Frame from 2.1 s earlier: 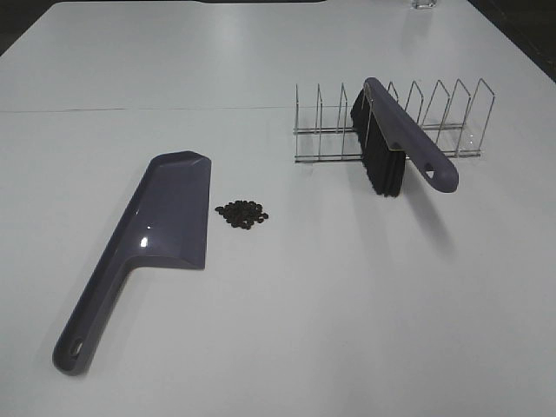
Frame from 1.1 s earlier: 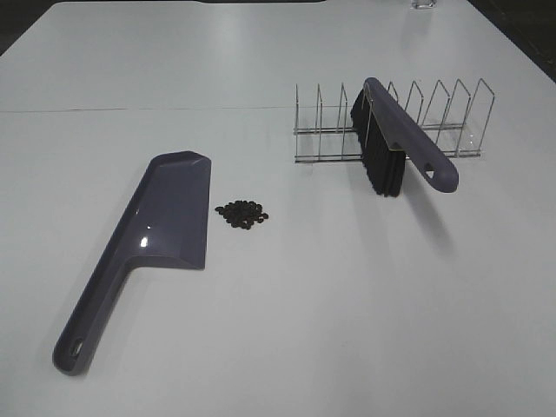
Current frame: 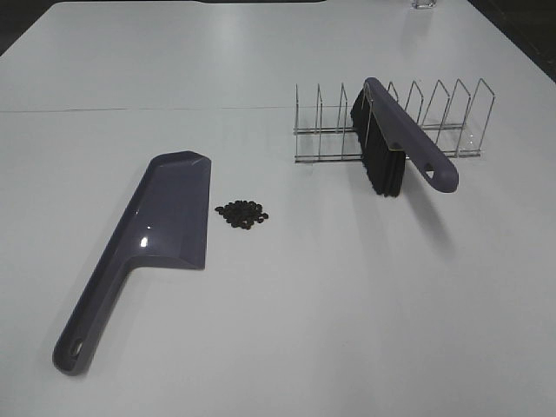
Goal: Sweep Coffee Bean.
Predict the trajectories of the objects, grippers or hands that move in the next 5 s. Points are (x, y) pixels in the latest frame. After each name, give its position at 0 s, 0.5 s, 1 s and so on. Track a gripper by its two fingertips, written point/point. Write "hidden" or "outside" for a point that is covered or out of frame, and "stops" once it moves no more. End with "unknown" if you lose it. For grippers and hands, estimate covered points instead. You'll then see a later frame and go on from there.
left gripper: outside outside outside outside outside (0, 287)/(75, 294) (29, 282)/(106, 289) (60, 282)/(130, 288) (79, 283)/(133, 289) (93, 282)/(129, 288) (86, 280)/(117, 287)

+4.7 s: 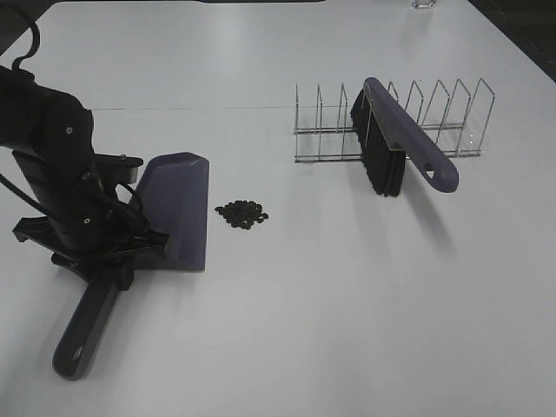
purple dustpan: (144, 247) (134, 243) (127, 239) (129, 235) (133, 230) (137, 225) (137, 225) (138, 223) (137, 224) stops
left gripper: (93, 284)/(124, 290) (79, 277)/(111, 284) (70, 271)/(102, 279) (73, 267)/(106, 274) (78, 261)/(111, 268) (82, 257)/(115, 263) (83, 255)/(116, 262) (84, 254)/(117, 261) (83, 255)/(116, 262) (81, 256)/(114, 263) (79, 259)/(112, 266)
right gripper: outside outside outside outside outside (479, 94)/(554, 97) (406, 92)/(475, 99) (365, 125)/(424, 131) (370, 132)/(417, 136) (375, 140)/(410, 141) (378, 144)/(407, 143)

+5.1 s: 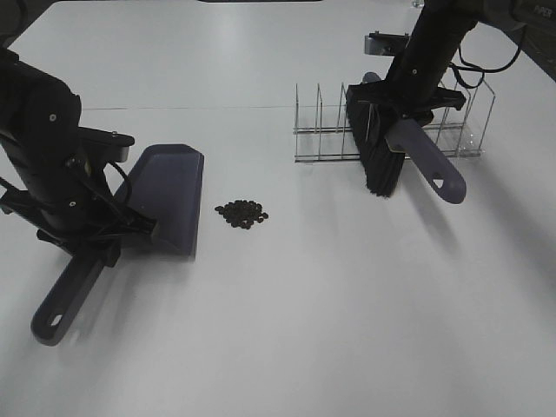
purple dustpan: (133, 228) (134, 219) (131, 222) (136, 226) (141, 236) (142, 236) (144, 235) stops
purple brush with black bristles: (396, 142) (403, 124) (424, 126) (409, 128) (370, 154) (366, 180) (346, 199) (322, 201) (303, 193) (300, 175) (327, 180)
left gripper: (78, 260)/(111, 267) (80, 250)/(113, 257) (76, 248)/(108, 256) (84, 252)/(115, 262) (86, 269)/(116, 279) (87, 269)/(116, 278) (88, 267)/(118, 276) stops
right gripper: (378, 144)/(407, 143) (382, 128)/(412, 126) (391, 132)/(423, 127) (372, 137)/(406, 131) (338, 163)/(369, 156) (339, 188)/(368, 180) (321, 208)/(349, 200) (300, 213)/(328, 205) (278, 206)/(308, 199) (275, 186)/(305, 179) (302, 189)/(331, 181)

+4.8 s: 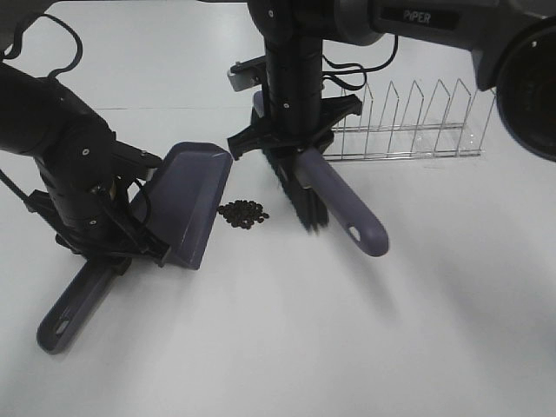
purple dustpan: (147, 234) (147, 234) (147, 234) (147, 234) (148, 233) (150, 233) (152, 232) (153, 231) (147, 234) (131, 240) (117, 244)
purple brush with black bristles: (312, 172) (349, 192) (317, 221) (242, 217) (216, 204) (233, 185) (262, 165) (314, 148) (328, 145) stops
pile of coffee beans: (242, 214) (242, 214) (242, 214) hidden hidden hidden (176, 218) (180, 217) (175, 218) (162, 221) (151, 223)
left gripper: (90, 265)/(121, 275) (90, 265)/(121, 275) (90, 265)/(121, 275) (90, 265)/(121, 275) (92, 265)/(123, 274) (95, 264)/(126, 273) (98, 263)/(130, 273) (101, 263)/(132, 273) (95, 267)/(126, 275) (79, 273)/(111, 281) (65, 279)/(98, 287)
right gripper: (288, 182)/(317, 175) (323, 200)/(351, 192) (290, 223)/(320, 217) (217, 212)/(248, 212) (192, 198)/(224, 200) (209, 182)/(242, 184) (239, 167)/(272, 166) (293, 156)/(324, 151) (307, 154)/(338, 148) stops

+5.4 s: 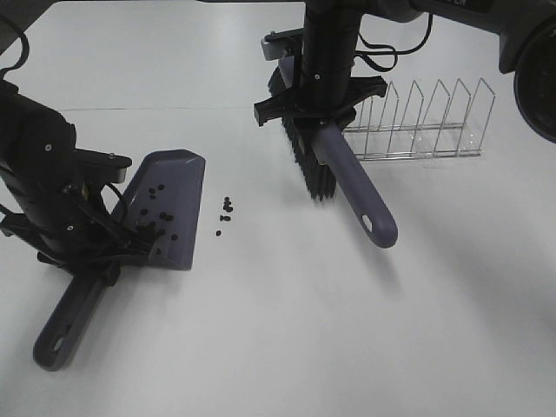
purple brush with black bristles: (325, 146) (304, 156) (292, 182) (231, 195) (181, 200) (206, 151) (238, 111) (317, 138) (395, 165) (414, 180) (410, 190)
pile of coffee beans: (162, 223) (162, 223) (162, 223) hidden hidden hidden (146, 214) stops
right gripper: (304, 155)/(335, 149) (282, 163)/(313, 157) (268, 192)/(297, 184) (206, 200)/(237, 194) (156, 200)/(189, 196) (183, 154)/(216, 149) (217, 117)/(249, 111) (291, 145)/(323, 139) (365, 174)/(397, 166) (384, 189)/(416, 181) (382, 198)/(414, 190)

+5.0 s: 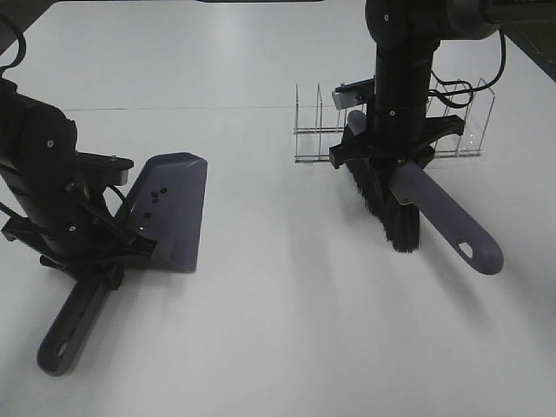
purple brush with black bristles: (410, 190) (391, 182) (384, 161) (378, 139) (373, 147) (381, 140) (384, 142) (382, 148) (385, 154) stops
right gripper: (382, 198)/(414, 190) (366, 184)/(396, 179) (361, 164)/(392, 161) (358, 143)/(388, 142) (354, 147)/(384, 147) (362, 141)/(393, 140) (365, 143)/(395, 141) (362, 148)/(392, 147) (361, 146)/(391, 146) (353, 143)/(393, 144) (345, 142)/(394, 142)

